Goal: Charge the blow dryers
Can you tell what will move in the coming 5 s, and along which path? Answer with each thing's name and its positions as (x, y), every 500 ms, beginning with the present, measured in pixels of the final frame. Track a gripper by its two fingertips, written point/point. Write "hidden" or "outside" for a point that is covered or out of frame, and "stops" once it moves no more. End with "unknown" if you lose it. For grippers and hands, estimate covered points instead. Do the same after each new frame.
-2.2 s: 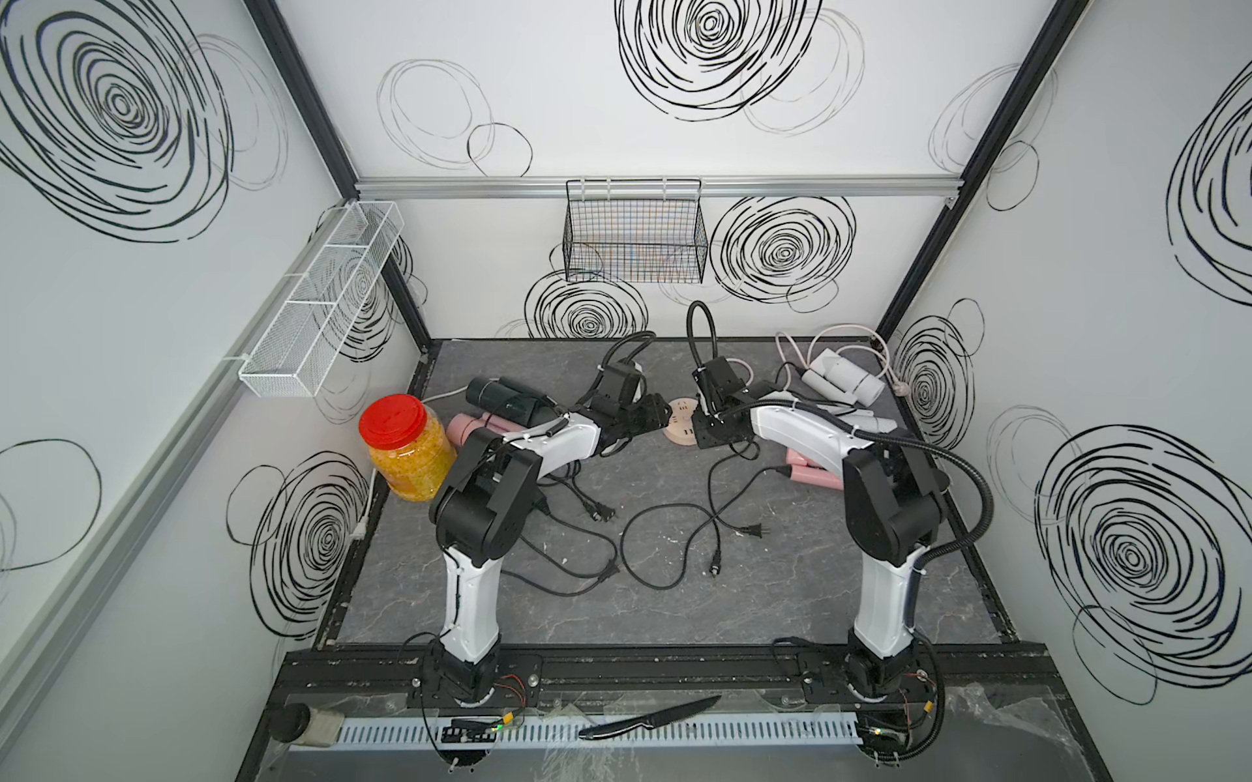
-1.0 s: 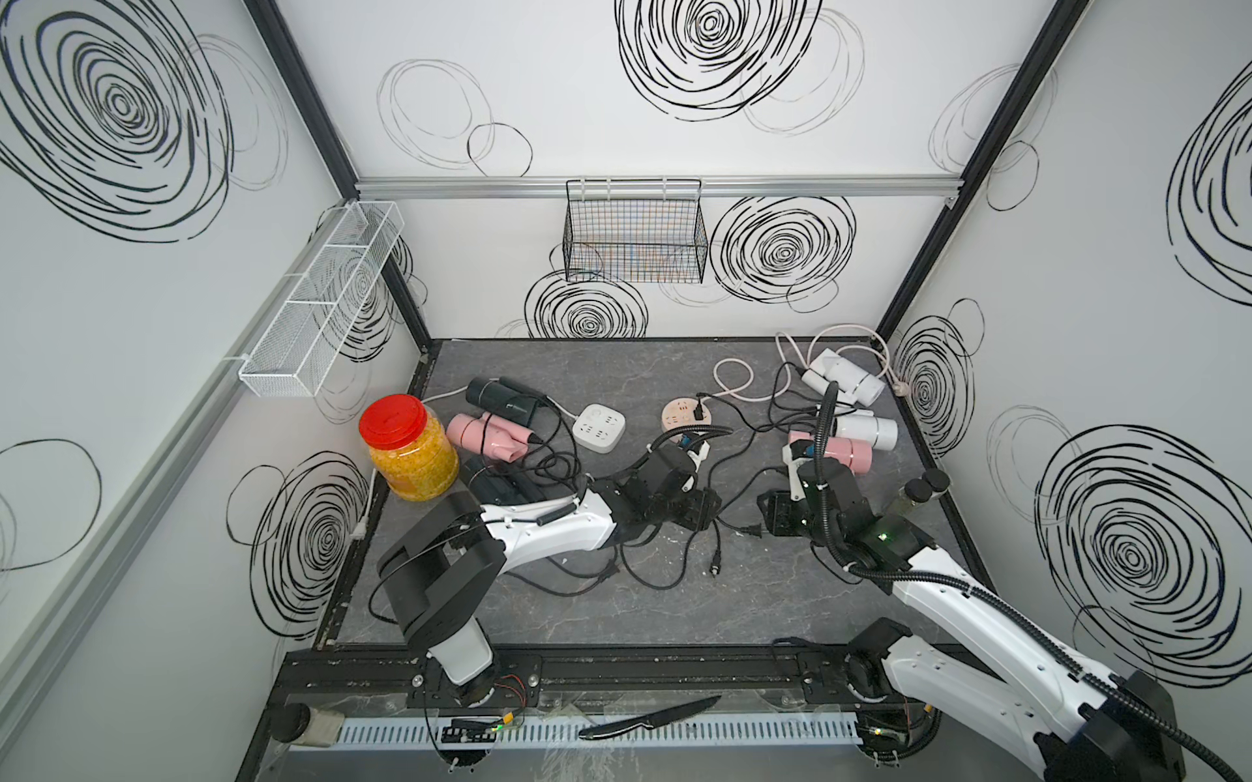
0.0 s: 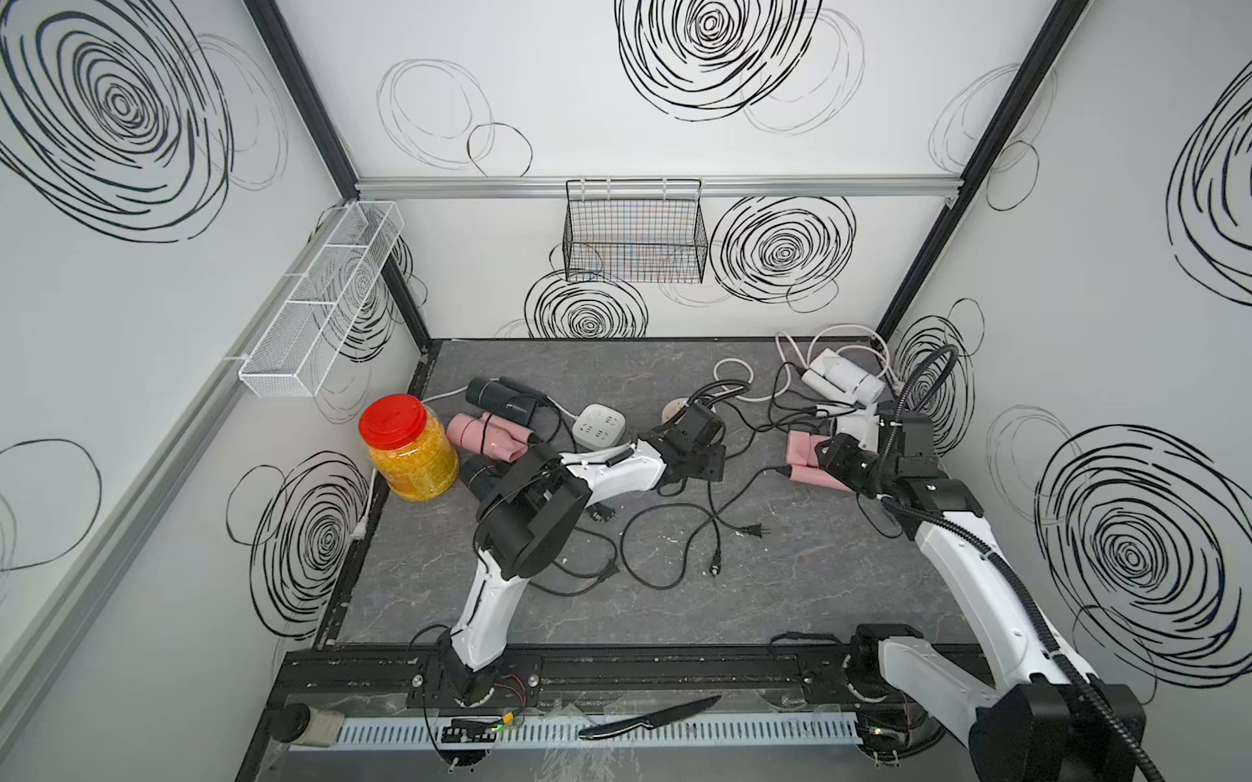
black power plug: (751, 530) (751, 530) (751, 530) (745, 520) (720, 482) (720, 489) (720, 489) (716, 488) (697, 484) (673, 496) (663, 530)
robot's left gripper: (699, 458)/(724, 463) (708, 458)/(728, 467) (708, 464)/(719, 470) (714, 462)/(716, 463) (735, 382)/(736, 382) (700, 418)/(721, 427) (673, 431)/(696, 436) (682, 448)/(690, 450) (691, 407)/(693, 408) (658, 423)/(661, 423) (652, 458)/(655, 459)
robot's right gripper: (816, 447)/(831, 457) (807, 445)/(822, 455) (806, 445)/(821, 455) (815, 442)/(830, 452) (830, 422)/(843, 434) (807, 409)/(822, 420) (799, 421)/(814, 431) (811, 417)/(826, 427) (825, 410)/(839, 422) (810, 390)/(825, 401) (794, 366)/(808, 377)

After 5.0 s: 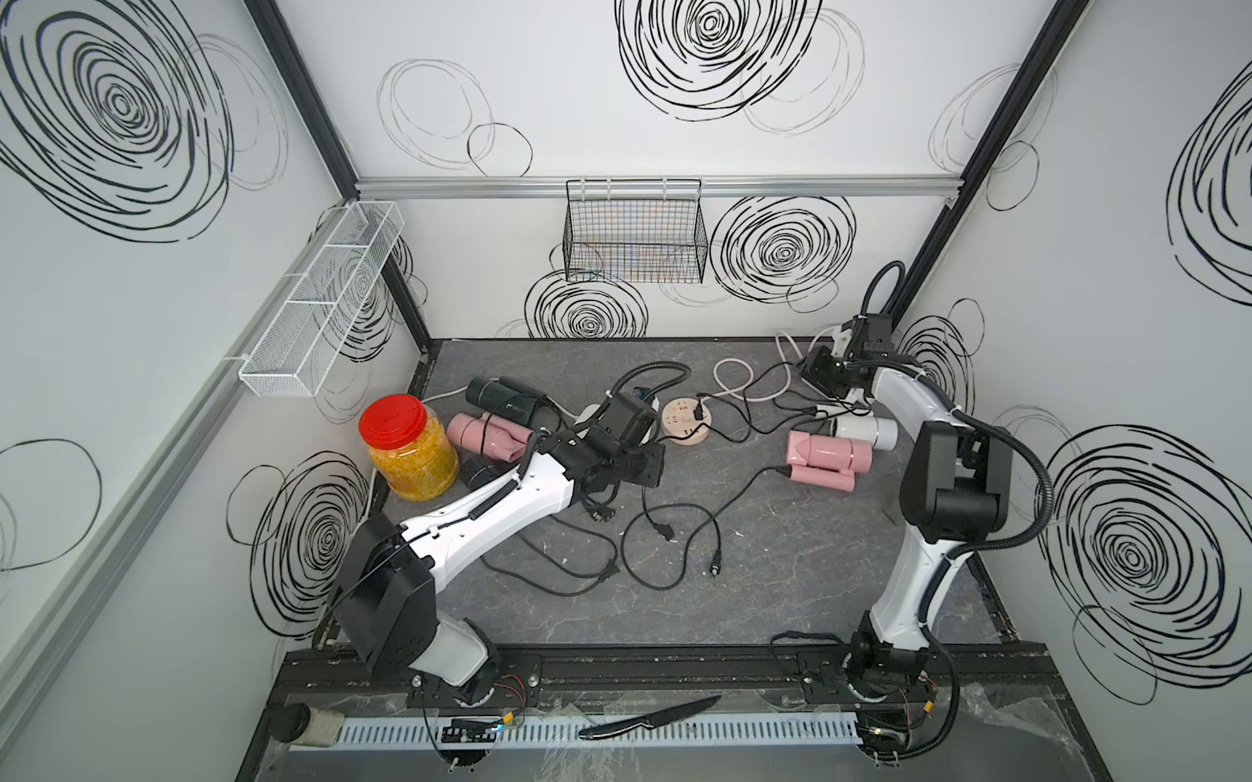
white blow dryer: (843, 379) (843, 379) (842, 380) (836, 375) (824, 365) (816, 375) (835, 380) stops
black power plug: (663, 530) (669, 526) (667, 540) (667, 540) (667, 542) (667, 540) (671, 519) (680, 500) (689, 500) (691, 499) (702, 497)
robot's left gripper: (652, 458)/(655, 459) (654, 454)/(657, 455) (655, 465)/(659, 465) (654, 469)/(657, 469) (657, 469)/(660, 470) (656, 474)/(659, 474) (660, 449)/(663, 450) (671, 437)/(673, 437) (700, 425)/(703, 426) (716, 428)/(718, 428) (720, 424)/(723, 424)
robot's right gripper: (794, 366)/(808, 377) (762, 371)/(776, 382) (753, 370)/(757, 375) (774, 339)/(776, 341) (780, 332)/(782, 334) (787, 354)/(790, 355) (820, 366)/(823, 369) (789, 361)/(807, 373) (762, 361)/(776, 365) (752, 386)/(768, 392) (745, 388)/(757, 404)

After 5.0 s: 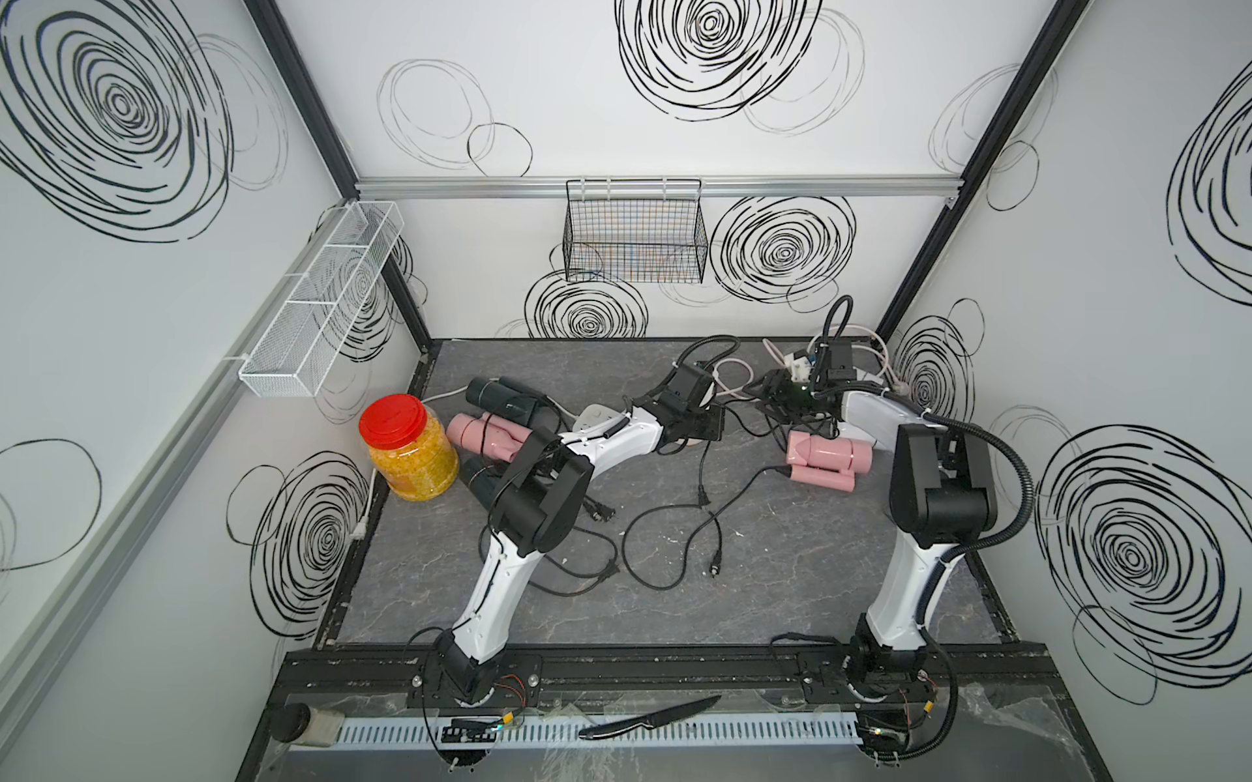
black power plug: (702, 497) (704, 492) (713, 474) (747, 399) (743, 387) (718, 383) (730, 387) (733, 373) (728, 368) (712, 362) (704, 364)
robot's left gripper: (720, 424)/(723, 424) (723, 429)/(726, 430) (703, 432)/(723, 435) (669, 385)/(699, 392) (688, 341)/(719, 355) (699, 350)/(728, 365) (710, 358)/(734, 369) (726, 358)/(728, 359) (718, 343)/(720, 343) (699, 338)/(701, 338) (694, 337)/(696, 337)
robot's right gripper: (745, 388)/(757, 404) (743, 378)/(748, 391) (757, 360)/(757, 362) (786, 283)/(787, 285) (765, 271)/(766, 272) (757, 313)/(758, 314) (757, 293)/(758, 295) (760, 279)/(764, 286) (755, 338)/(769, 351) (719, 368)/(735, 369) (697, 366)/(719, 360)

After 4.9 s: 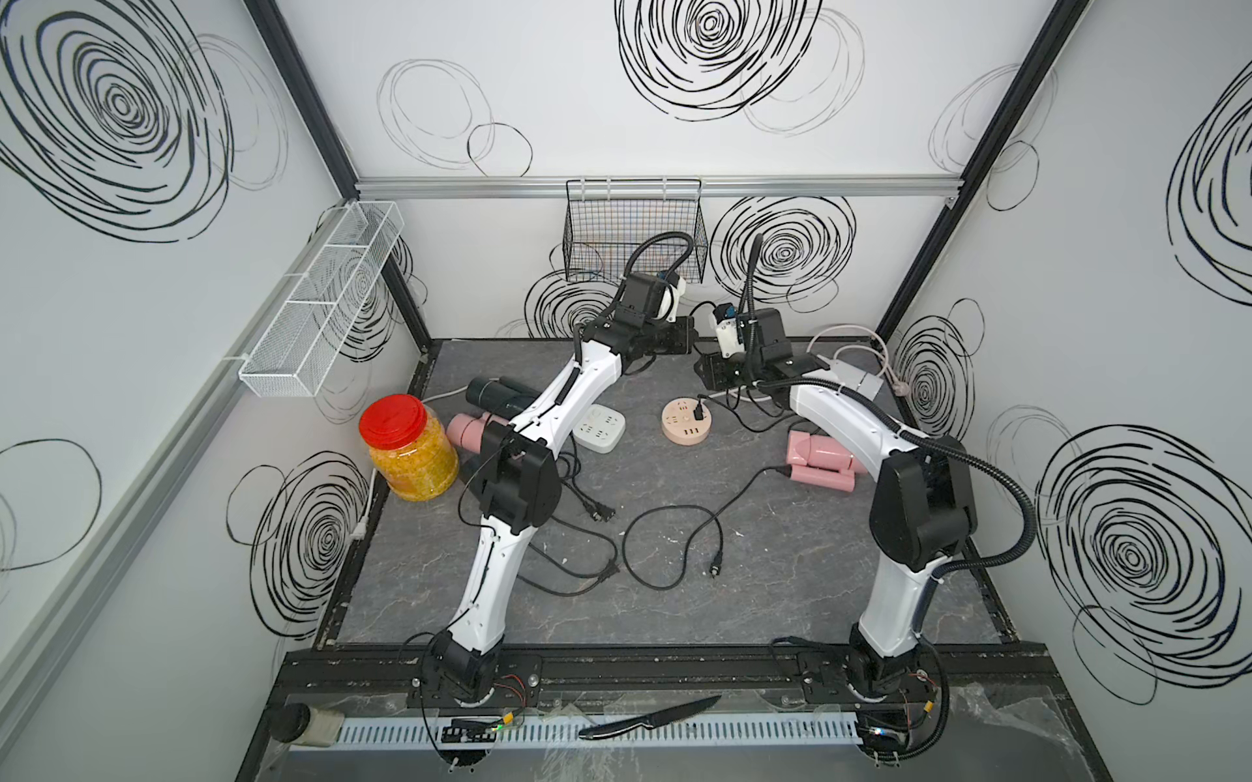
round pink power strip: (687, 420) (687, 420) (687, 420) (687, 420) (687, 420) (687, 420) (687, 420) (690, 424) (696, 445) (701, 456) (702, 456)
black power plug: (704, 364) (702, 364) (705, 365) (722, 373) (738, 371) (714, 373) (716, 380) (723, 390) (733, 406) (728, 406) (720, 409)
robot's left gripper: (695, 336)/(697, 336) (694, 339)/(696, 339) (693, 342)/(700, 341) (648, 377)/(677, 374) (653, 429)/(684, 424) (657, 426)/(684, 417) (666, 438)/(691, 428) (664, 439)/(689, 430) (662, 442)/(685, 433) (663, 455)/(686, 447) (695, 478)/(716, 470)
robot's right gripper: (697, 367)/(719, 361) (696, 366)/(715, 361) (698, 364)/(705, 362) (722, 368)/(728, 367) (734, 363)/(739, 363) (710, 368)/(715, 369) (710, 378)/(714, 378) (720, 389)/(725, 390) (731, 416)/(736, 417) (725, 392)/(730, 392) (716, 406)/(721, 406)

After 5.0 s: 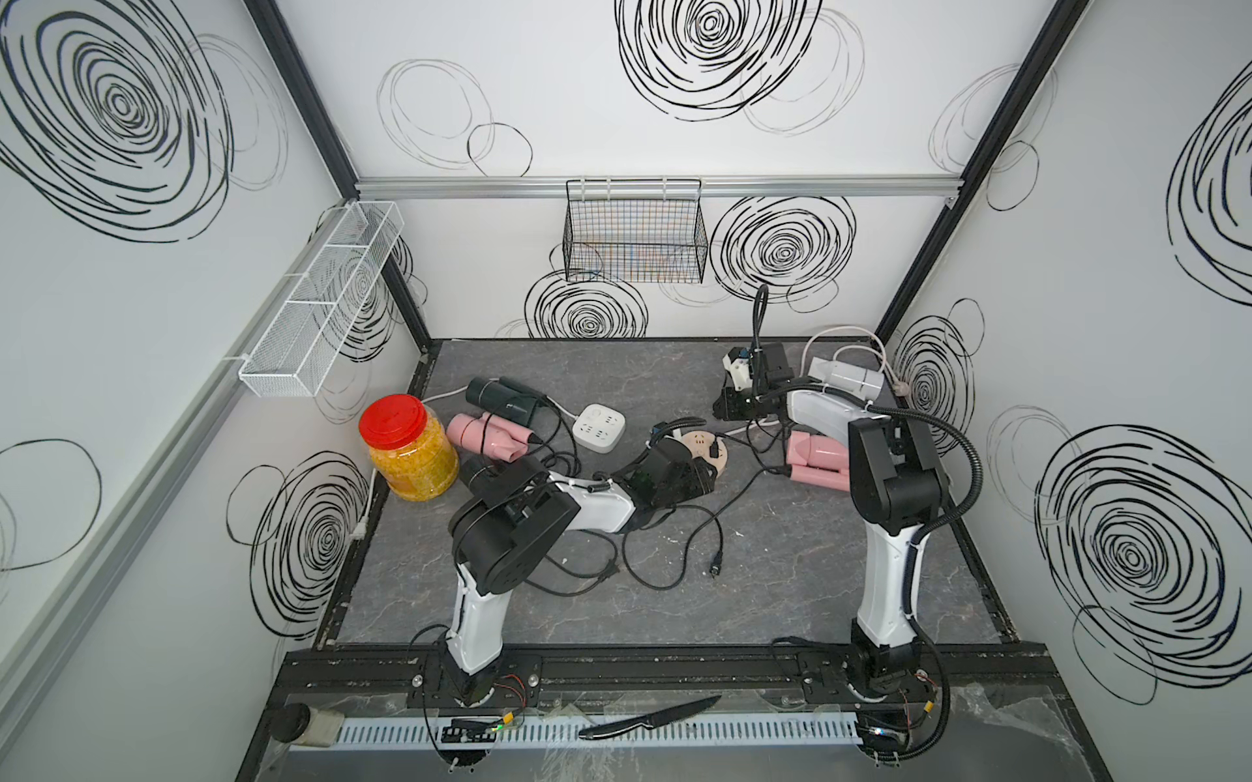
black power plug: (720, 409) (728, 424) (722, 428) (717, 423) (703, 425) (692, 434) (681, 448) (669, 462) stops
robot's left gripper: (695, 478)/(716, 470) (689, 474)/(708, 465) (679, 452)/(697, 443) (669, 451)/(688, 445) (649, 432)/(668, 431) (647, 434)/(666, 439) (652, 436)/(670, 441) (643, 442)/(664, 441) (650, 459)/(676, 454) (652, 466)/(672, 458) (663, 464)/(676, 458)
robot's right gripper: (716, 406)/(721, 406) (723, 422)/(728, 422) (719, 426)/(725, 426) (716, 421)/(721, 420) (699, 422)/(703, 421) (686, 436)/(689, 435) (676, 457)/(687, 452) (697, 453)/(709, 450) (717, 442)/(730, 439) (731, 443)/(745, 439) (734, 438)/(747, 435)

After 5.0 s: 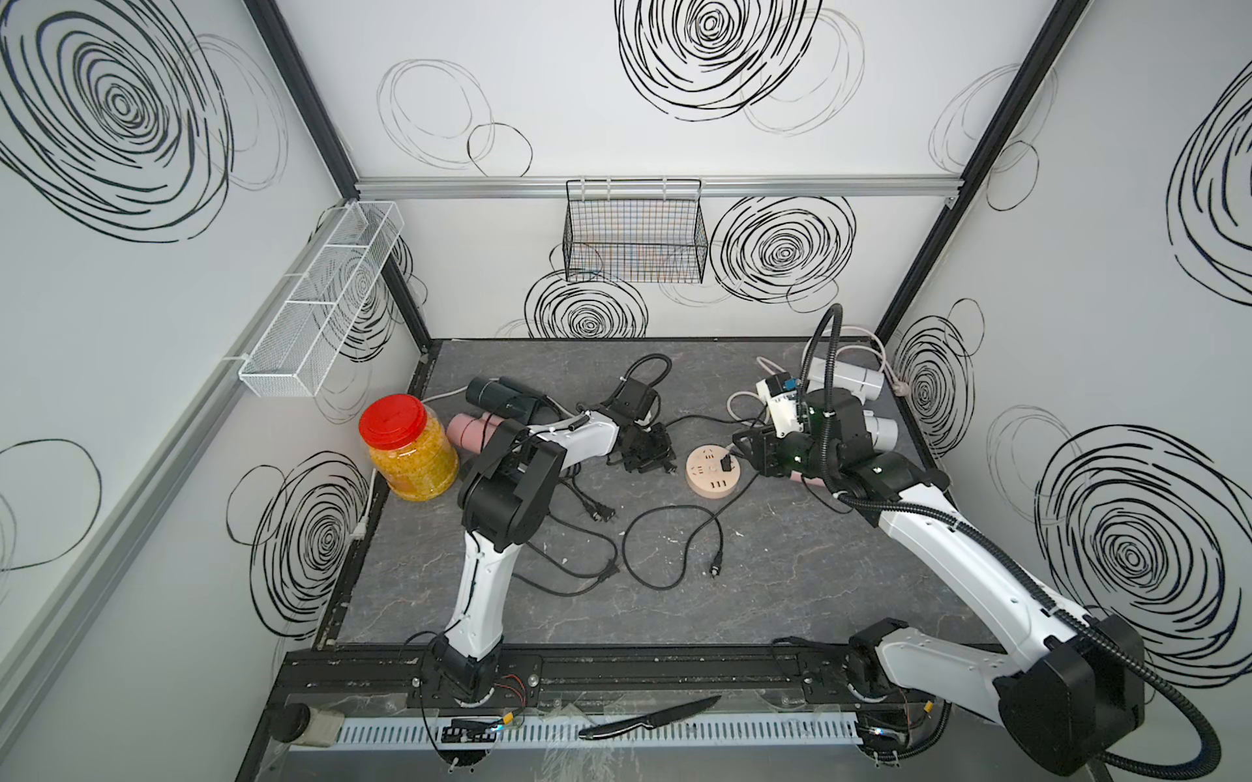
black power plug: (667, 461) (665, 452) (687, 426) (698, 437) (706, 446) (706, 446) (709, 441) (712, 437) (717, 433) (721, 437) (730, 442)
robot's left gripper: (663, 464)/(676, 458) (667, 451)/(672, 449) (692, 421)/(697, 423) (717, 433)/(719, 439) (718, 441)/(721, 447) (721, 441)/(724, 447) (728, 423)/(735, 439) (722, 432)/(730, 448) (722, 428)/(733, 439) (721, 435)/(735, 445) (731, 434)/(749, 443)
robot's right gripper: (734, 438)/(747, 435) (739, 436)/(753, 433) (745, 441)/(759, 440) (754, 436)/(769, 437) (738, 405)/(748, 412) (736, 405)/(739, 408) (733, 404)/(734, 405) (730, 404)/(731, 405) (729, 405)/(730, 405) (731, 406)/(732, 407) (745, 403)/(747, 405)

